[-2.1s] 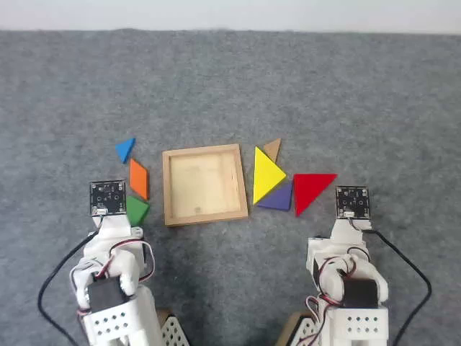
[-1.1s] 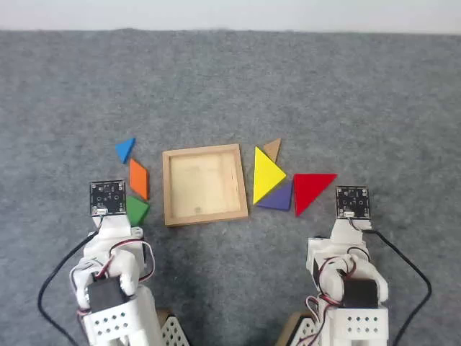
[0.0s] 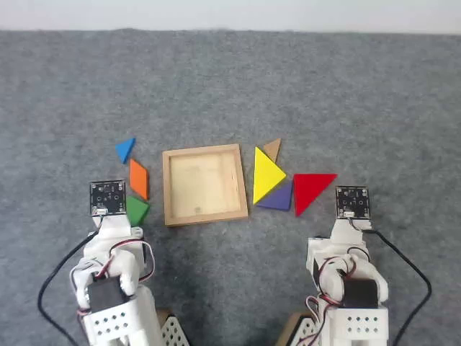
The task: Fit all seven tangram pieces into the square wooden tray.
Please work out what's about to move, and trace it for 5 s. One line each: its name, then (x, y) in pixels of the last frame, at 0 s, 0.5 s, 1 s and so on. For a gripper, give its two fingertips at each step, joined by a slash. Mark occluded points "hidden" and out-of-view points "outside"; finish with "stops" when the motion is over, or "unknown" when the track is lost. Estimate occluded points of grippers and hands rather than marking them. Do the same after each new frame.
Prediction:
left gripper: (117, 234)/(125, 234) (117, 234)/(125, 234) (117, 234)/(125, 234) (117, 234)/(125, 234) (114, 233)/(123, 233) (103, 229)/(113, 228) (97, 205)/(113, 202) (106, 170)/(137, 170) (118, 171)/(156, 178) (116, 183)/(151, 189) (115, 196)/(146, 201)
right gripper: (331, 242)/(341, 242) (331, 242)/(341, 242) (329, 242)/(339, 242) (312, 236)/(323, 234) (276, 211)/(292, 206) (277, 190)/(291, 186) (278, 178)/(292, 175) (278, 179)/(292, 177) (276, 178)/(292, 176) (270, 175)/(289, 173) (264, 173)/(287, 170)

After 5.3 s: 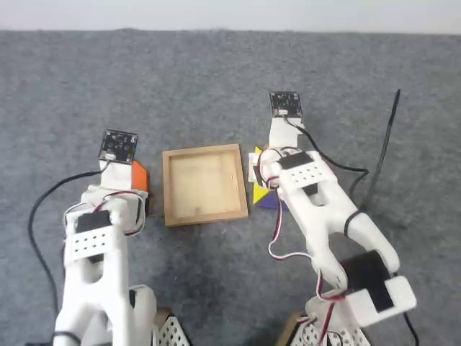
large yellow triangle: (266, 175) (266, 175) (266, 175) (266, 175) (266, 177) (266, 179) (266, 181) (265, 183) (264, 185) (266, 185) (273, 185)
purple triangle: (279, 198) (279, 198) (279, 198) (279, 198) (279, 200) (279, 201) (278, 203) (277, 204) (276, 205) (279, 208) (289, 212)
left gripper: (114, 203)/(143, 208) (116, 204)/(146, 210) (117, 205)/(149, 213) (114, 206)/(144, 217) stops
right gripper: (260, 172)/(286, 169) (254, 174)/(282, 171) (249, 177)/(278, 173) (248, 178)/(278, 172) (248, 181)/(278, 172) (249, 183)/(279, 173) (249, 185)/(278, 174) (249, 186)/(278, 175) (249, 187)/(277, 175) (251, 190)/(277, 174) (259, 190)/(282, 172)

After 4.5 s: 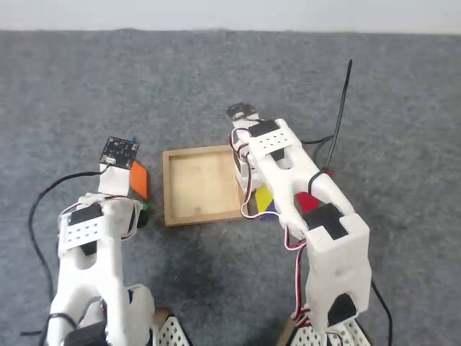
large yellow triangle: (266, 185) (273, 185) (275, 185) (276, 185) (276, 185) (276, 185) (277, 185) (271, 177) (271, 174) stops
large red triangle: (310, 192) (312, 192) (312, 192) (313, 192) (313, 192) (313, 192) (313, 192) (318, 192) stops
purple triangle: (279, 208) (289, 212) (290, 213) (291, 213) (291, 213) (291, 213) (291, 213) hidden hidden hidden hidden
right gripper: (251, 190)/(277, 174) (259, 190)/(282, 172) (262, 193)/(283, 173) (263, 194)/(285, 174) (263, 194)/(285, 174) (264, 193)/(286, 173) (265, 192)/(289, 173) (269, 192)/(291, 172) (270, 189)/(290, 170) (262, 182)/(286, 163) (259, 176)/(285, 159)

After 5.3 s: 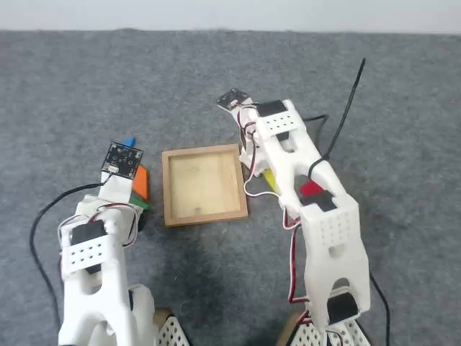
large yellow triangle: (274, 172) (277, 172) (277, 173) (278, 174) (278, 174) (279, 178) (282, 173) (260, 175) (219, 187) (203, 192) (204, 194)
right gripper: (260, 174)/(285, 157) (263, 175)/(289, 158) (264, 176)/(290, 160) (265, 178)/(291, 161) (265, 178)/(291, 161) (266, 180)/(292, 165) (268, 175)/(295, 160) (246, 177)/(272, 162) (206, 190)/(231, 174) (196, 190)/(219, 174) (207, 182)/(226, 167)

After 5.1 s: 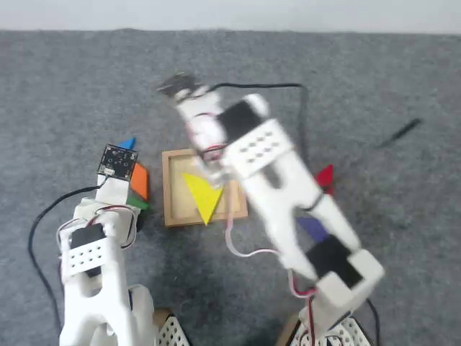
large yellow triangle: (204, 194) (204, 194) (199, 193) (189, 190) (184, 189) stops
right gripper: (209, 180)/(228, 166) (220, 195)/(232, 185) (214, 206)/(221, 199) (200, 211)/(207, 205) (207, 192)/(214, 186) (205, 193)/(211, 186) (205, 192)/(211, 186) (257, 190)/(264, 184) (297, 189)/(308, 185) (307, 190)/(323, 187) (308, 190)/(327, 187)

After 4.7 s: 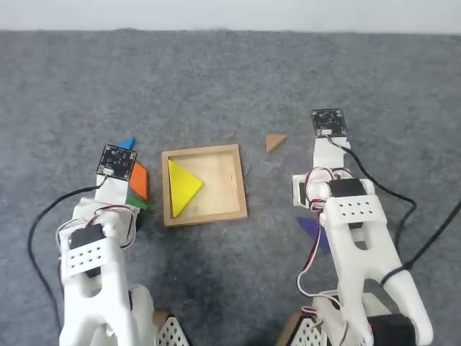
large red triangle: hidden hidden hidden (321, 192) (321, 194) (321, 196) (322, 197) (322, 197) (339, 209) (366, 228) (394, 247)
right gripper: (311, 190)/(328, 187) (306, 190)/(327, 187) (300, 189)/(325, 186) (296, 191)/(323, 186) (295, 198)/(322, 185) (293, 205)/(321, 185) (298, 206)/(324, 186) (303, 207)/(327, 187) (309, 201)/(332, 182) (317, 192)/(338, 173) (324, 182)/(344, 163)

